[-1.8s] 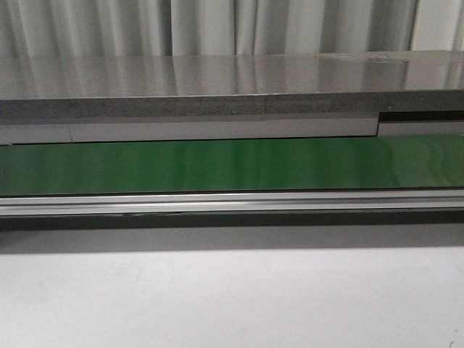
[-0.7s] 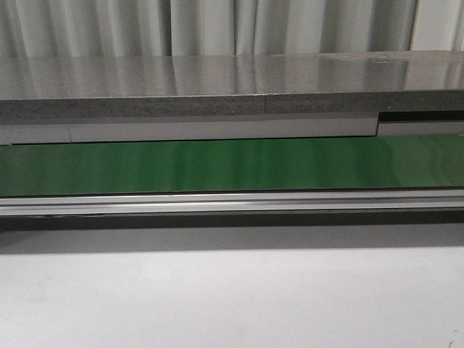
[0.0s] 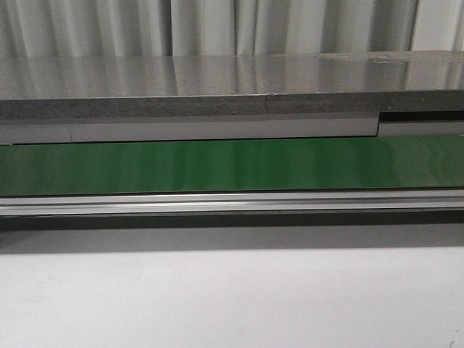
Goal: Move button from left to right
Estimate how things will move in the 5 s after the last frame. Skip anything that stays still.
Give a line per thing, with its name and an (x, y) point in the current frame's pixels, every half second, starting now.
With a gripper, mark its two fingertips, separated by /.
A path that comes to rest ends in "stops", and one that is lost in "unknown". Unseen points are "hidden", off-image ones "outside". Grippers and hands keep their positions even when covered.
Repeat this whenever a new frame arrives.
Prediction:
black push button with yellow cap: hidden hidden hidden (2, 148) (13, 152) (35, 157) (67, 157) (101, 156) (135, 156) (167, 155) (199, 154)

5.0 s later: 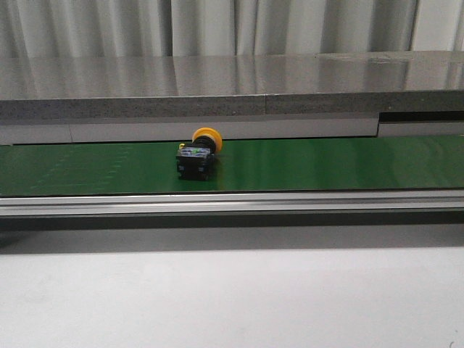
black push button with yellow cap: (199, 154) (228, 153) (254, 152) (284, 152) (314, 151) (346, 150) (374, 150) (389, 149) hidden hidden hidden
robot's right gripper: outside outside outside outside outside (364, 109)/(421, 115) (355, 147)/(407, 146) (369, 153)/(399, 152) (454, 77)/outside outside outside

